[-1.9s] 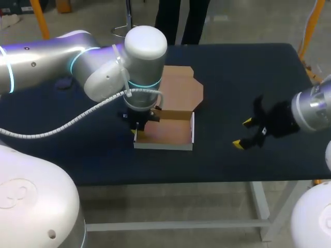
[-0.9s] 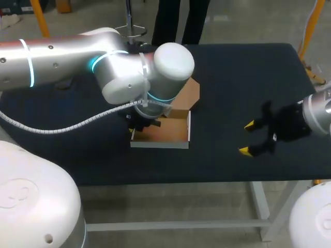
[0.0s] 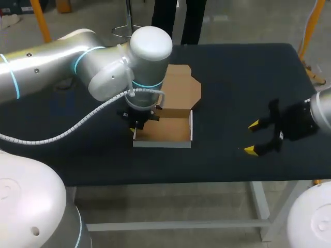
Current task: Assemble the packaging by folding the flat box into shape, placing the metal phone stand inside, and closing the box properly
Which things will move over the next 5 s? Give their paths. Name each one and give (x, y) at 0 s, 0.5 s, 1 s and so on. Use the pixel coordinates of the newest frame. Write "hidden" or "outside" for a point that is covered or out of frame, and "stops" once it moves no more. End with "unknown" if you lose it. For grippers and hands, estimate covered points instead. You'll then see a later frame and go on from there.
robot's left gripper: (135, 128) (135, 128) (134, 123) (123, 122) (103, 122) (88, 121) (79, 113) (76, 111) (72, 109) (71, 108) (69, 108)
robot's right gripper: (252, 138) (252, 138) (253, 138) (252, 138) (260, 133) (271, 132) (281, 128) (287, 120) (286, 119) stops

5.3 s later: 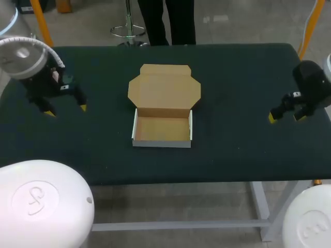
robot's left gripper: (67, 108) (60, 109) (56, 108) (60, 106) (64, 107) (63, 107) (62, 105) (62, 105) (62, 105) (59, 104) (59, 101)

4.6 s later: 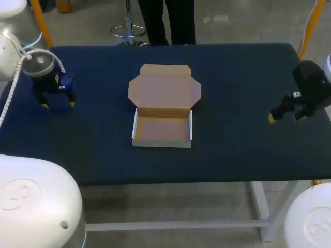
robot's left gripper: (59, 104) (59, 100) (61, 95) (61, 92) (62, 89) (63, 86) (64, 84) (65, 82) (65, 81) (64, 80) (59, 79)

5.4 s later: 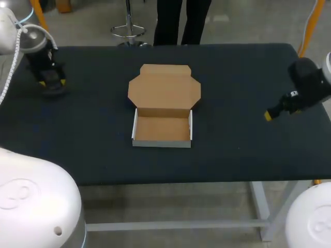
dark metal phone stand: (53, 81) (50, 85) (48, 88) (49, 90) (58, 94) (73, 102) (88, 110) (107, 116) (124, 116) (139, 116) (153, 118)
robot's left gripper: (53, 81) (51, 85) (49, 89) (49, 89) (57, 91) (70, 97) (87, 106) (109, 113) (125, 113) (139, 111) (153, 113)
robot's right gripper: (282, 113) (274, 118) (261, 120) (247, 119) stops

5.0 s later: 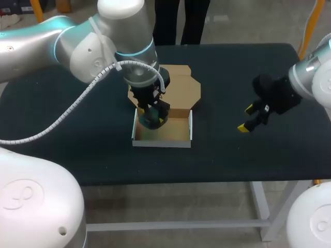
dark metal phone stand: (153, 118) (160, 119) (161, 122) (161, 126) stops
robot's left gripper: (153, 113) (161, 115) (162, 118) (161, 122) (161, 123) (160, 120) (158, 117) (159, 115) (160, 115) (157, 116) (162, 120)

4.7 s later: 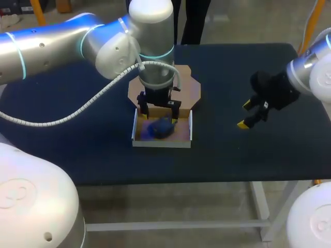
cardboard box: (164, 105) (164, 105) (164, 105) (164, 105) (164, 108) (163, 114) (163, 118) stops
dark metal phone stand: (161, 128) (161, 128) (161, 128) (161, 128) (162, 130) (162, 137) (162, 142) stops
robot's left gripper: (160, 117) (163, 122) (162, 126) (162, 134) (164, 142) (165, 151) (165, 157) (168, 150) (163, 134) (147, 116) (131, 104)

